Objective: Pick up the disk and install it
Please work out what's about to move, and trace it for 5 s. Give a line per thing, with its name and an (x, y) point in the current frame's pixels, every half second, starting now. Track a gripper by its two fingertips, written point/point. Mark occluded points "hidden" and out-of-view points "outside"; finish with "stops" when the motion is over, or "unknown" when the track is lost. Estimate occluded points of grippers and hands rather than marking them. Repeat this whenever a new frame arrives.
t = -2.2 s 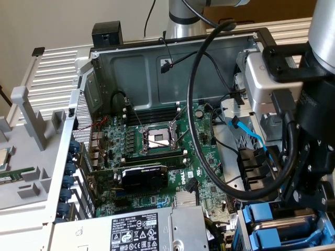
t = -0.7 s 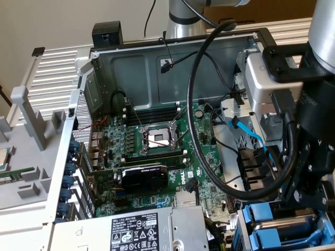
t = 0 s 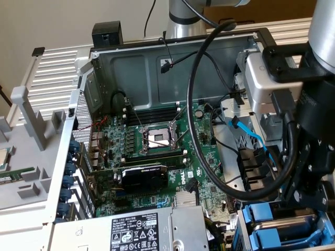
black two-finger gripper: (290, 200)/(296, 205) (288, 196)/(297, 208) (287, 194)/(297, 210) (287, 192)/(297, 208) (286, 190)/(296, 206) (285, 188)/(296, 205) (285, 186)/(296, 203) (285, 181)/(297, 198) (286, 176)/(298, 193) (286, 175)/(299, 191) (286, 174)/(300, 189)

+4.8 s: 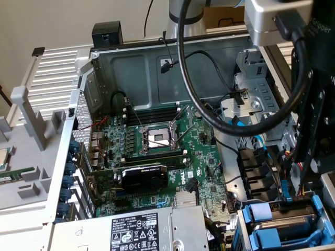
black two-finger gripper: (286, 174)/(300, 190) (286, 173)/(301, 188) (286, 173)/(301, 187) (286, 173)/(302, 186) (286, 173)/(302, 184) (286, 173)/(304, 182) (285, 173)/(305, 180) (285, 173)/(306, 178) (286, 173)/(307, 177) stops

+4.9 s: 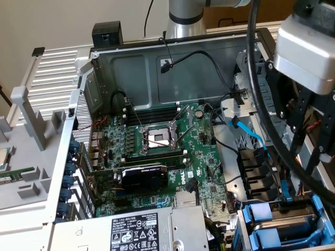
black two-finger gripper: (286, 173)/(307, 176) (287, 175)/(309, 175) (287, 177)/(310, 174) (287, 178)/(311, 174) (287, 179)/(311, 173) (287, 179)/(311, 172) (286, 179)/(311, 171) (286, 178)/(311, 170) stops

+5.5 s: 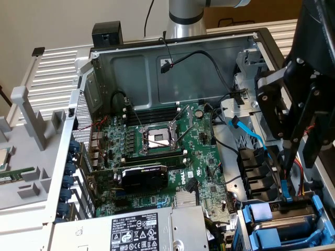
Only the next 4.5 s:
black two-finger gripper: (286, 176)/(308, 168) (285, 175)/(308, 168) (285, 174)/(307, 168) (285, 173)/(306, 168) (284, 172)/(305, 168) (284, 171)/(305, 168) stops

